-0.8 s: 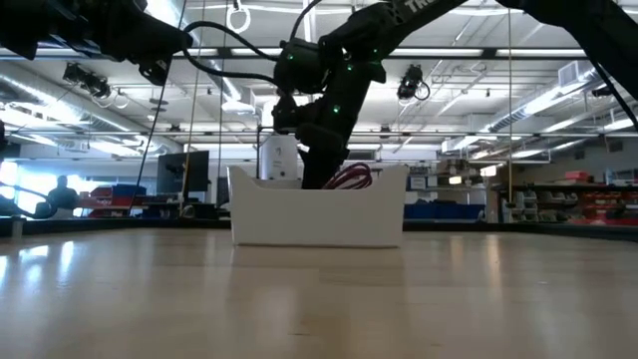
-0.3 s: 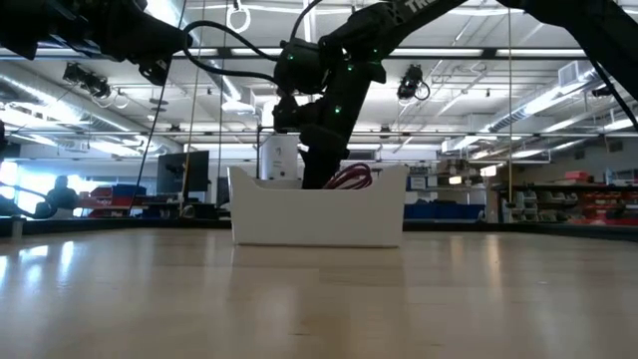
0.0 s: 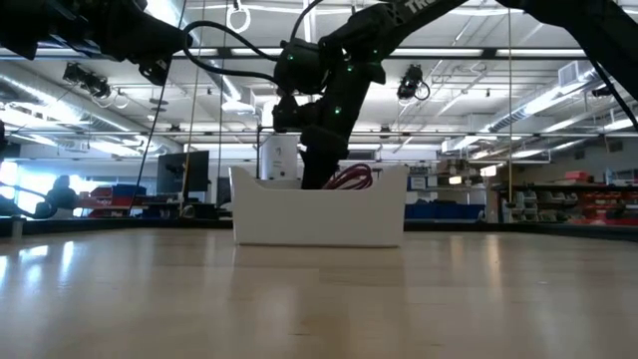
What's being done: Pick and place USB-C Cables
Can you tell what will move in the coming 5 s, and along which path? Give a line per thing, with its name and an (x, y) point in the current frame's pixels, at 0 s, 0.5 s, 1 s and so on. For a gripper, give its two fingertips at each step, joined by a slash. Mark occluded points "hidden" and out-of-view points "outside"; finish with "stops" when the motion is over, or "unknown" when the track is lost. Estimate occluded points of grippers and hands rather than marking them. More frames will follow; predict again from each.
robot's left gripper: (190, 42)/(189, 40) (190, 42)/(189, 40) (190, 44)/(188, 41) (190, 45)/(188, 43) (172, 38)/(171, 38) (150, 49)/(150, 49) (152, 52)/(152, 52) (158, 44)/(158, 44) (159, 79)/(158, 78) (159, 86)/(158, 85) (158, 85)/(157, 84)
robot's right gripper: (303, 205)/(303, 205) (300, 204)/(300, 204) (299, 202)/(300, 202) (291, 126)/(294, 130) (338, 86)/(338, 87) (426, 98)/(426, 98) (472, 94)/(472, 94) (482, 81)/(482, 81) (480, 96)/(479, 96) (479, 101)/(479, 101) (495, 86)/(495, 87)

